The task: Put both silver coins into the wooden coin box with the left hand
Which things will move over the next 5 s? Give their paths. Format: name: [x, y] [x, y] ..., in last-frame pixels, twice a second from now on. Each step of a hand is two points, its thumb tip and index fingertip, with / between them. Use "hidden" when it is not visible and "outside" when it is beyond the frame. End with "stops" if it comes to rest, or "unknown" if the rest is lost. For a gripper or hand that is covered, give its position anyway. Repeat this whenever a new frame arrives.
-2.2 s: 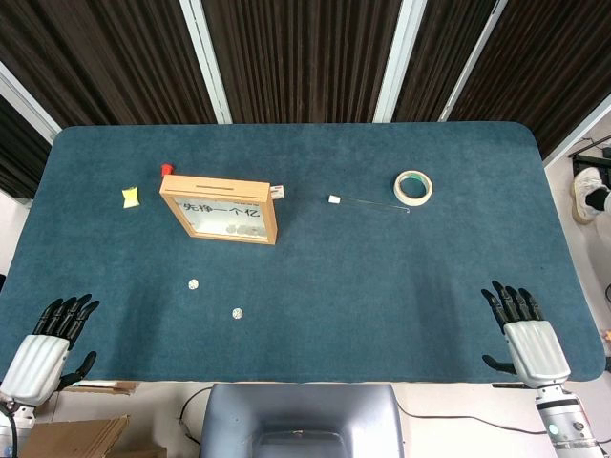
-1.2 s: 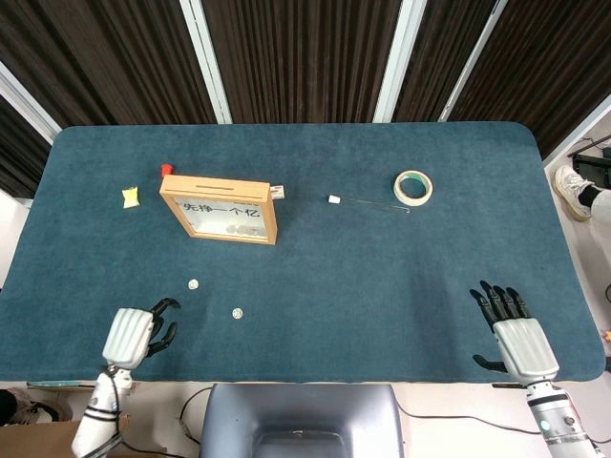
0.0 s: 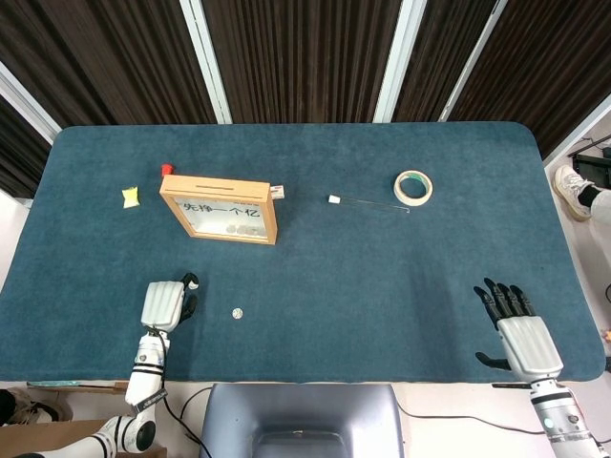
silver coin: [193, 284] [193, 284] [193, 284] hidden [192, 283] [192, 282] [193, 280] [163, 236] [160, 188] [195, 175] [208, 180]
left robot hand: [194, 296]/[197, 283] [193, 294]/[196, 282] [192, 290]/[196, 283] [192, 287]/[195, 283] [192, 286]/[195, 280] [192, 284]/[194, 278] [192, 281]/[194, 278] [161, 238]/[163, 234] [158, 190]/[160, 186] [192, 176]/[195, 172] [205, 181]/[207, 177]
right robot hand: [476, 354]/[475, 287] [475, 354]/[475, 287] [477, 353]/[476, 286] [481, 353]/[481, 286] [483, 353]/[483, 285] [483, 353]/[483, 286] [483, 353]/[482, 286] [480, 352]/[479, 285] [481, 349]/[482, 282] [486, 346]/[490, 279] [487, 346]/[491, 279]

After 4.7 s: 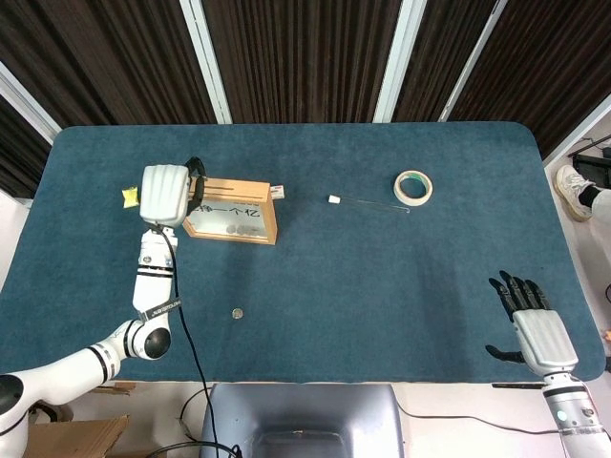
left robot hand: [201, 178]/[204, 175] [207, 183]/[209, 178] [209, 186]/[211, 182] [211, 190]/[215, 178] [206, 251]/[211, 231] [224, 315]/[231, 295] [240, 336]/[246, 318] [238, 329]/[243, 314] [234, 323]/[239, 311] stops

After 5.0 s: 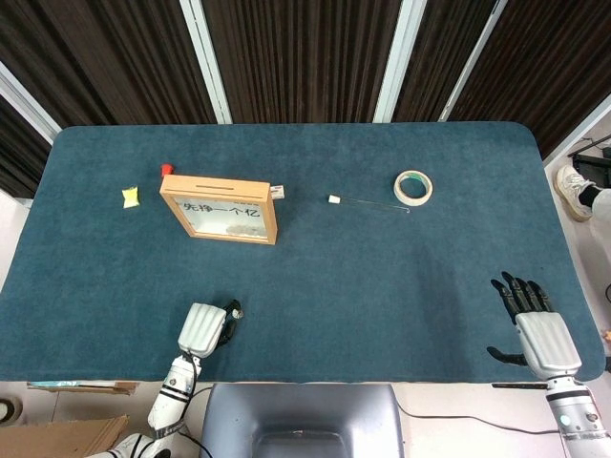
silver coin: [238, 313] [238, 313] [237, 312] [236, 313] [236, 313] [236, 313] [236, 313] [226, 296] [217, 227] [214, 186] [216, 185]
left robot hand: [235, 321]/[240, 310] [233, 319]/[239, 310] [233, 316]/[239, 310] [232, 316]/[236, 308] [232, 316]/[235, 306] [234, 315]/[236, 309] [235, 315]/[236, 310] [224, 298]/[226, 294] [214, 230]/[216, 225] [212, 188]/[213, 183] [214, 187]/[216, 183]
right robot hand: [488, 348]/[492, 281] [487, 348]/[491, 281] [488, 348]/[491, 281] [489, 348]/[492, 281] [489, 348]/[493, 281] [490, 348]/[493, 281] [490, 348]/[494, 281] [492, 347]/[497, 279] [494, 343]/[501, 276] [501, 340]/[511, 273] [501, 340]/[511, 273]

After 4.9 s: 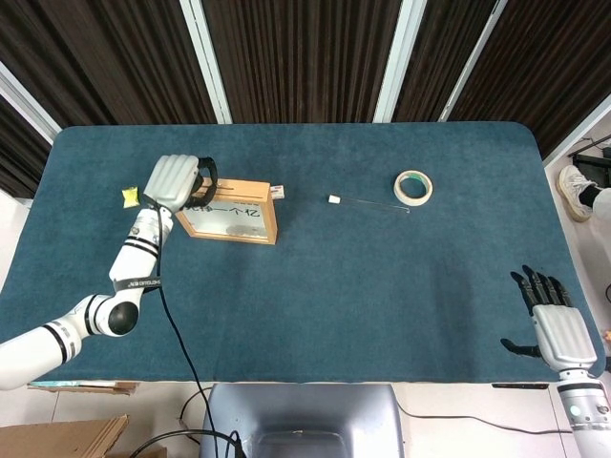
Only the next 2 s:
silver coin: [216, 185] [215, 187] [218, 216] [219, 228] [219, 228]
left robot hand: [214, 186]/[216, 182] [214, 189]/[215, 184] [211, 188]/[216, 173] [161, 230]/[163, 191] [97, 310]/[95, 257]
right robot hand: [501, 340]/[511, 273] [500, 340]/[510, 273] [501, 340]/[510, 273] [494, 345]/[500, 277] [483, 352]/[485, 286]

